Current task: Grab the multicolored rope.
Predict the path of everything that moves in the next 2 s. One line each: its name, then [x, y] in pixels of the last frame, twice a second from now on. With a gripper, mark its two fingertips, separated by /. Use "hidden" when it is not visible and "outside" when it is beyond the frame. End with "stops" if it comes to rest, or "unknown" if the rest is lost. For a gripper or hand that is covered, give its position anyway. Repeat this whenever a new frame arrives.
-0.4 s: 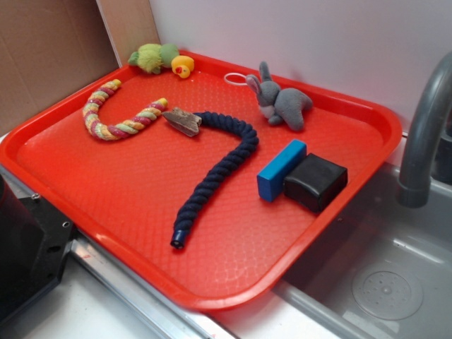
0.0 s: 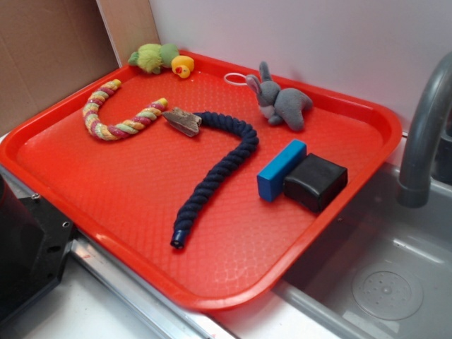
black robot gripper: outside [38, 51]/[88, 63] [92, 99]/[117, 129] [103, 125]/[124, 160] [118, 136]/[129, 160]

